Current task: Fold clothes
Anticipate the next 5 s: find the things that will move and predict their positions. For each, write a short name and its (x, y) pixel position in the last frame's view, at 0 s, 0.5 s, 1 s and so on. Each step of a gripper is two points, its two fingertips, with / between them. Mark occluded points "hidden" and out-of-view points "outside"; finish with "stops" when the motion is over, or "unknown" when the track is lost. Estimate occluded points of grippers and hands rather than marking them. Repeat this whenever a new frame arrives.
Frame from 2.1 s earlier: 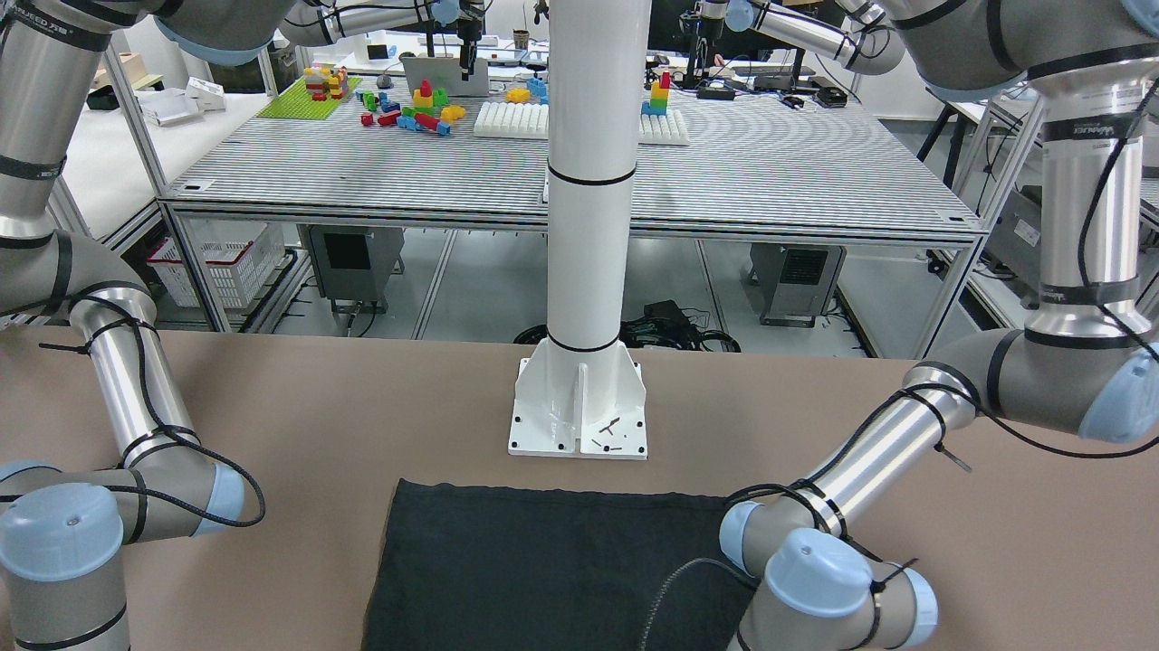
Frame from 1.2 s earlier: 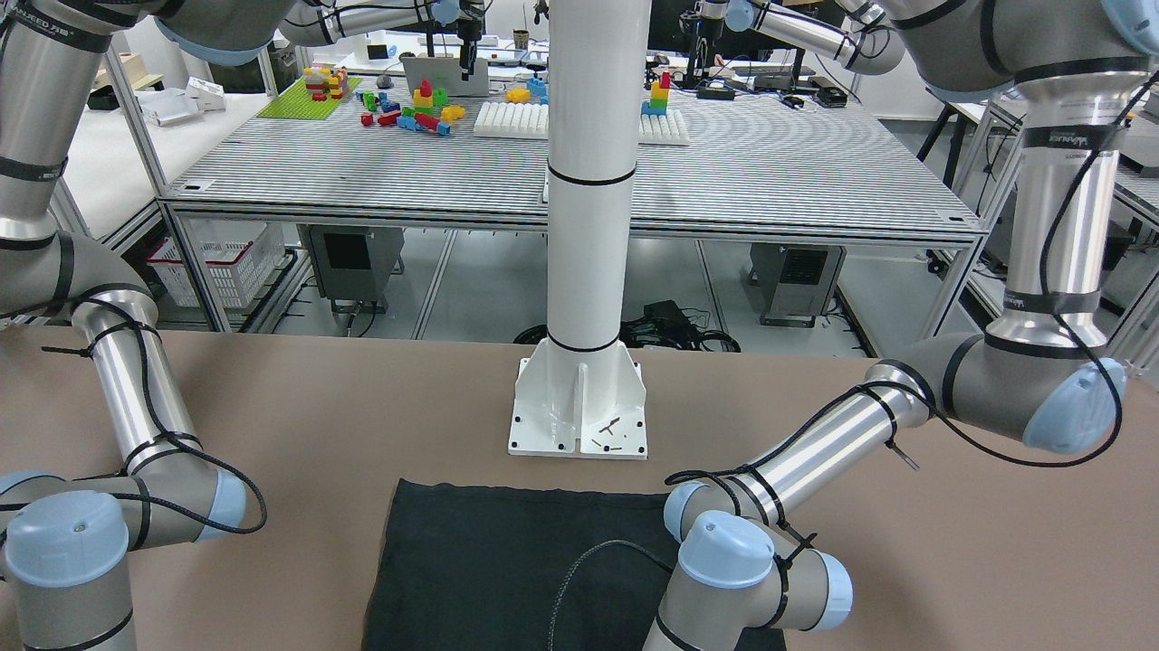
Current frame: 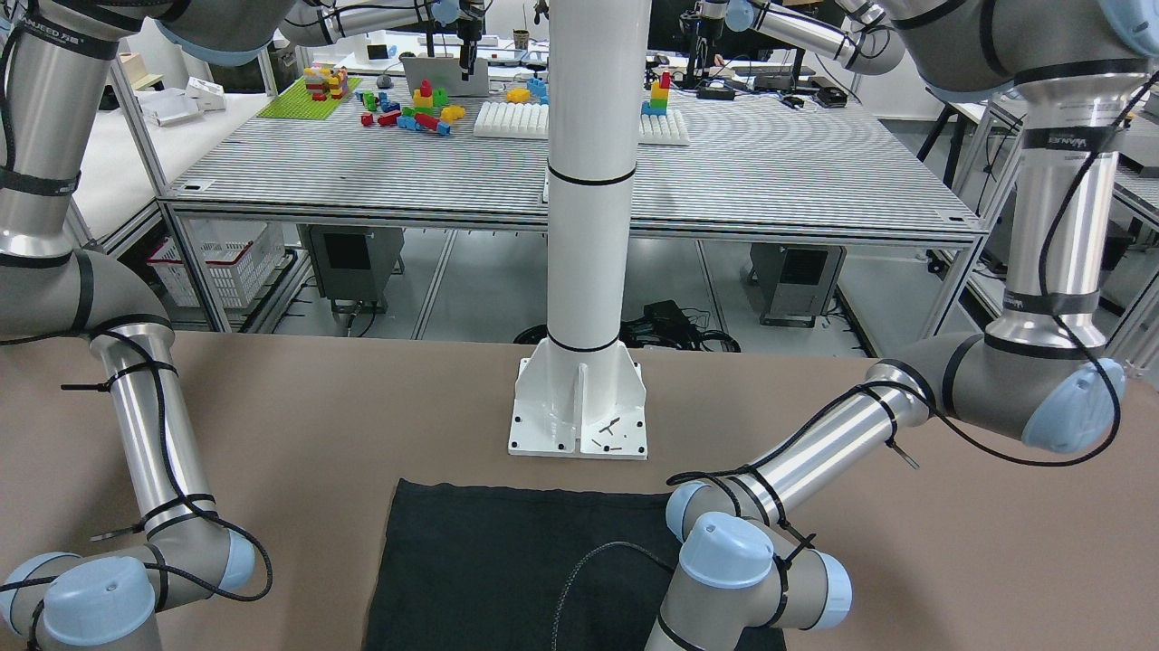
left gripper: outside outside outside outside outside outside outside outside outside (429, 527)/(484, 526) (420, 504)/(469, 503)

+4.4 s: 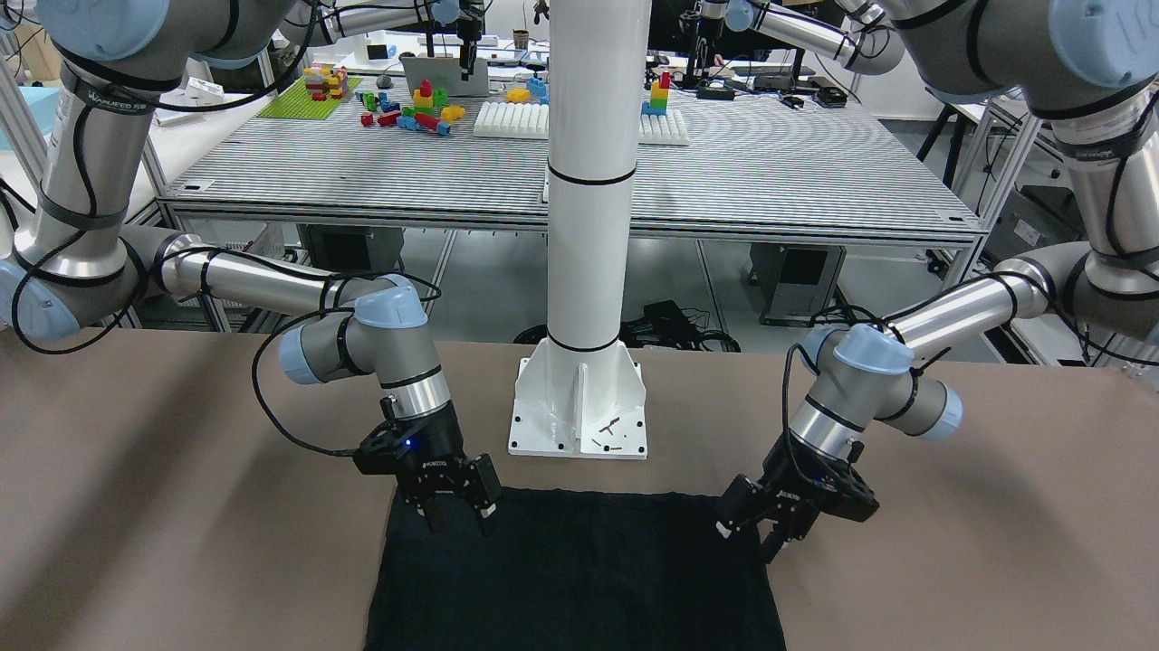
left gripper: (431, 532)/(487, 532) (422, 509)/(473, 508) (413, 487)/(458, 485) (406, 468)/(446, 465) (406, 468)/(446, 466) (406, 469)/(446, 467) (406, 472)/(446, 470) (393, 477)/(432, 476) (379, 483)/(416, 483) (370, 488)/(404, 488) (382, 487)/(405, 487)
right gripper: (721, 537)/(764, 561) (723, 522)/(765, 541) (725, 508)/(765, 521) (726, 495)/(764, 504) (726, 494)/(752, 503) (727, 494)/(742, 503) (731, 497)/(742, 503) stops

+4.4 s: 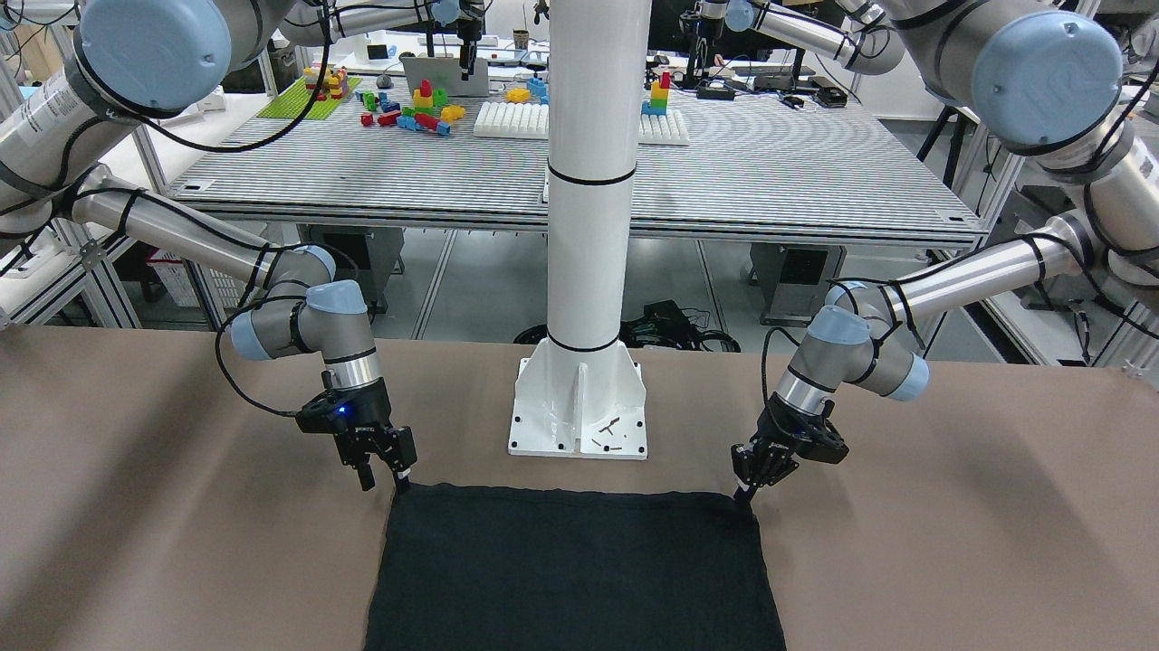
black T-shirt: (574, 571) (574, 571) (574, 571) (574, 571) (574, 568) (576, 569) (584, 551) (590, 538) (594, 534) (597, 545) (598, 574)
left gripper: (368, 488)/(404, 488) (379, 487)/(405, 487) (391, 486)/(406, 486) (404, 483)/(411, 483) (427, 474)/(434, 472) (408, 510)/(415, 507) (422, 448)/(428, 443) (431, 409)/(436, 404) (430, 411)/(436, 407) (414, 443)/(422, 440) (382, 509)/(390, 506)
right gripper: (737, 501)/(742, 505) (736, 500)/(742, 504) (736, 500)/(742, 503) (735, 497)/(742, 501) (735, 487)/(742, 490) (742, 513)/(750, 517) (734, 429)/(740, 434) (731, 385)/(737, 390) (741, 410)/(748, 414) (764, 463)/(772, 467) (803, 548)/(812, 553)

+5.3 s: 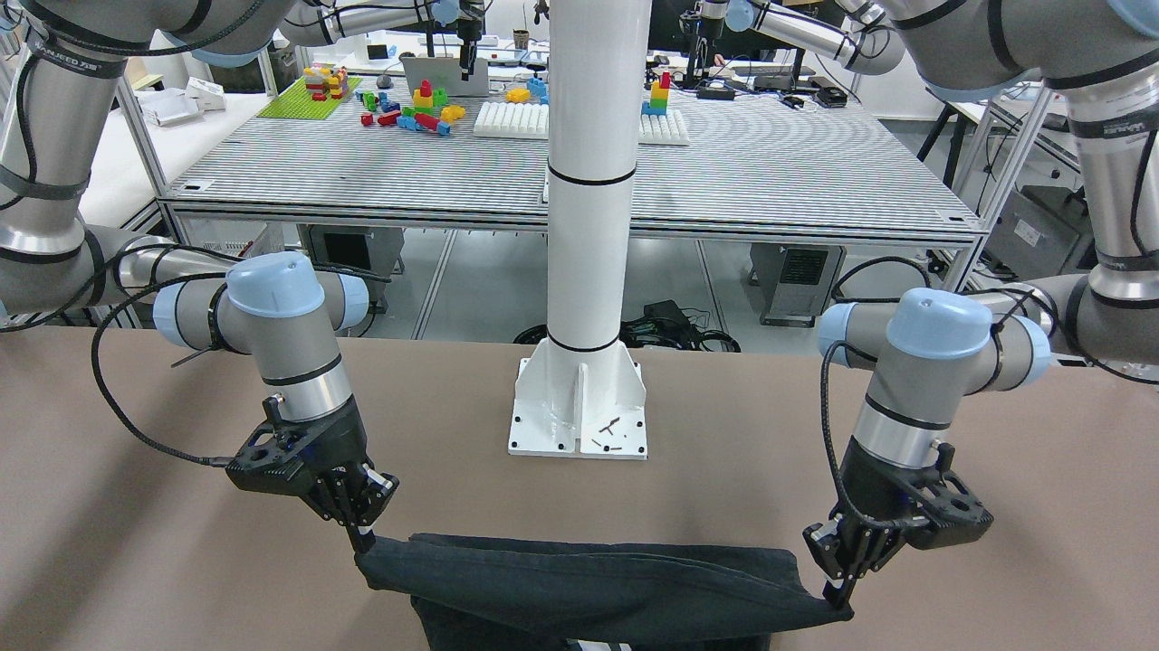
left gripper: (360, 553)/(369, 550) (382, 604)/(391, 600) (402, 649)/(411, 646) outside outside outside outside outside outside outside outside
right gripper: (829, 604)/(838, 609) outside outside outside outside (833, 637)/(900, 649) (814, 621)/(877, 636) (785, 595)/(838, 614) (788, 597)/(820, 610) (791, 599)/(802, 606) outside

